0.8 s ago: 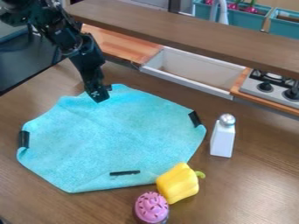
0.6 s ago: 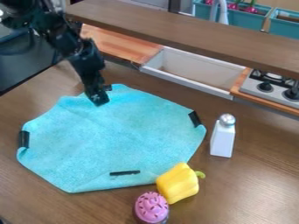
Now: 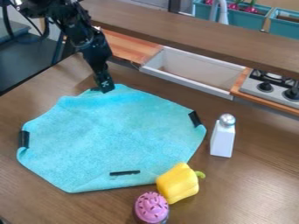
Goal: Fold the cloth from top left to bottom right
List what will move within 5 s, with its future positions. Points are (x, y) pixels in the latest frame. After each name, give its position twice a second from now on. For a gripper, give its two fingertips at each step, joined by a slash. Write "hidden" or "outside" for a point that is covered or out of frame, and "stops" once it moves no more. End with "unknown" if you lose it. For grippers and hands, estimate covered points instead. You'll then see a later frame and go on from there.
turquoise cloth with black tape: (110, 137) (110, 137) (110, 137) (110, 137) (110, 137) (110, 134) (110, 132) (111, 132) (112, 137) (114, 144) (115, 148)
black robot gripper: (108, 91)/(105, 81) (112, 94)/(110, 83) (112, 95)/(109, 83) (111, 95)/(109, 84) (110, 96)/(109, 85) (110, 92)/(109, 86) (112, 92)/(111, 88) (115, 96)/(114, 93) (117, 119)/(117, 115) (120, 146)/(120, 142) (121, 166)/(126, 155)

